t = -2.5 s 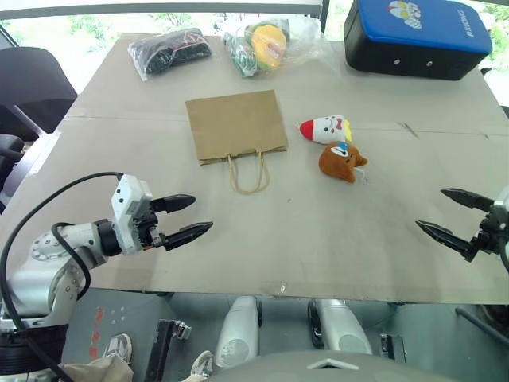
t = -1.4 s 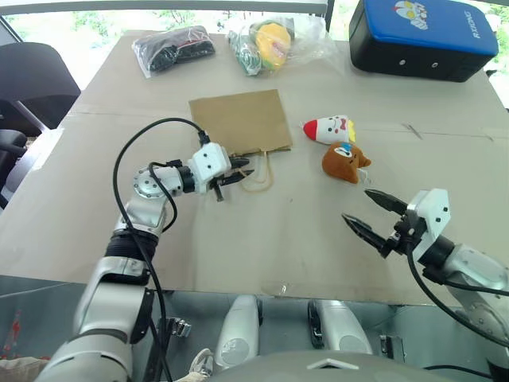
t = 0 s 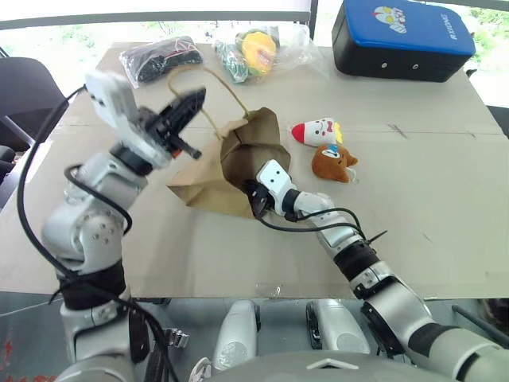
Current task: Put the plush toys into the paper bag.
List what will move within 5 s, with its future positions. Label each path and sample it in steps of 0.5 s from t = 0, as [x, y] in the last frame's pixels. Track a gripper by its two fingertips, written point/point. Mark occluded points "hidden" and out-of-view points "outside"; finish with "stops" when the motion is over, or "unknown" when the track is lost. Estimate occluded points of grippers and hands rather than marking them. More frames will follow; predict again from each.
brown paper bag: [235, 165] [250, 159] [247, 158] [251, 162] [253, 156] [251, 153] [248, 150] [252, 150] [255, 151] [249, 154] [251, 147]
brown bear plush toy: [333, 163] [333, 162] [333, 161] [363, 105] [314, 129] [284, 145] [253, 162] [258, 162] [261, 163] hidden [257, 162]
white plush toy with red tip: [317, 132] [323, 131] [323, 131] [323, 131] [324, 130] [325, 129] [326, 128] [314, 124] [297, 120] hidden [259, 135]
left gripper: [204, 88]/[205, 92] [214, 109]/[216, 111] [223, 105]/[224, 108] [247, 103]/[248, 107] [236, 99]/[238, 102] [221, 99]/[223, 101] [206, 99]/[208, 101] [219, 94]/[221, 96] [234, 87]/[236, 89] [243, 90]/[244, 92] [216, 94]/[219, 97]
right gripper: [245, 182]/[246, 196] [305, 144]/[291, 168] [327, 150]/[329, 166] [357, 84]/[353, 91] [331, 101]/[326, 112] [327, 110]/[323, 124] [324, 119]/[319, 137] [313, 118]/[308, 134] [297, 116]/[290, 131] [248, 143]/[240, 162] [344, 115]/[321, 141]

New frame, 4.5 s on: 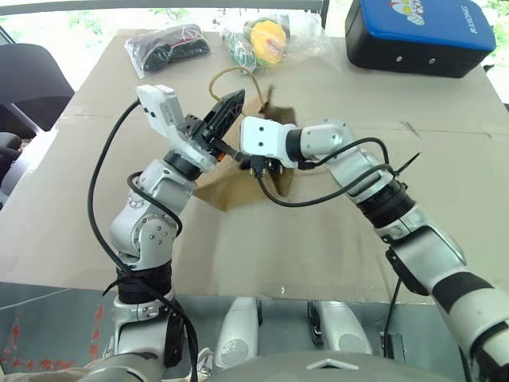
brown paper bag: [249, 154] [251, 147] [249, 150] [263, 142] [270, 167] [268, 170] [267, 169] [269, 168] [273, 162] [273, 159] [295, 171]
brown bear plush toy: hidden [257, 162] [257, 162] [273, 160] [282, 182] [267, 188] hidden hidden hidden hidden hidden
white plush toy with red tip: hidden [259, 135] [258, 138] [286, 137] [299, 161] [283, 167] hidden hidden hidden hidden hidden
left gripper: [243, 90]/[244, 92] [216, 94]/[219, 97] [212, 88]/[214, 91] [203, 73]/[205, 76] [216, 115]/[226, 122] [205, 132]/[221, 145] [209, 153]/[227, 174] [224, 175]/[247, 204] [231, 165]/[264, 184] [236, 163]/[245, 169] [257, 165]/[262, 173]
right gripper: [248, 143]/[240, 162] [344, 115]/[321, 141] [321, 167]/[305, 175] [293, 88]/[288, 95] [315, 142]/[308, 167] [330, 168]/[322, 201] [309, 186]/[304, 209] [263, 201]/[261, 207] [276, 208]/[274, 213] [361, 184]/[347, 206] [407, 172]/[386, 210]

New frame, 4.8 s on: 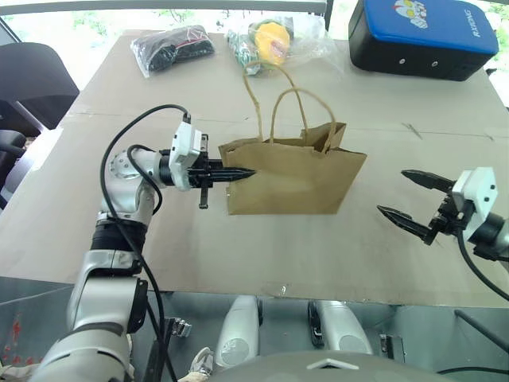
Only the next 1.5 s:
brown paper bag: [289, 169] [304, 173] [312, 175] [313, 174]
left gripper: [251, 165]/[256, 172] [265, 166]/[270, 174] [269, 158]/[277, 181] [235, 170]/[247, 194]
right gripper: [401, 172]/[377, 207] [417, 171]/[400, 214] [423, 174]/[409, 220] [439, 191]/[421, 231]

